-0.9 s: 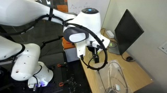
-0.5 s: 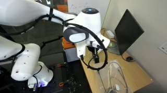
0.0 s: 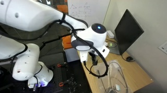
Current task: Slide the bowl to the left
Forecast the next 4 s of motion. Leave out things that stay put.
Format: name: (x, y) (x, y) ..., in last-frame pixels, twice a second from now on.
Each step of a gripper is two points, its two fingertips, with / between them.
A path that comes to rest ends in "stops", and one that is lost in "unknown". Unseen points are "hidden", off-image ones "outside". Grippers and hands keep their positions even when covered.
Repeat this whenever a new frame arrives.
clear glass bowl: (93, 56) (93, 56) (93, 56) (93, 56) (92, 55) (91, 54) (88, 51) (86, 47) (85, 46)
gripper: (94, 63)/(92, 54) (93, 65)/(92, 57) (95, 66)/(93, 59) (95, 65)/(94, 61) (95, 63)/(95, 62) (94, 62)/(94, 61) (91, 56)/(91, 55) (88, 52)/(88, 51) (88, 51)/(88, 50)

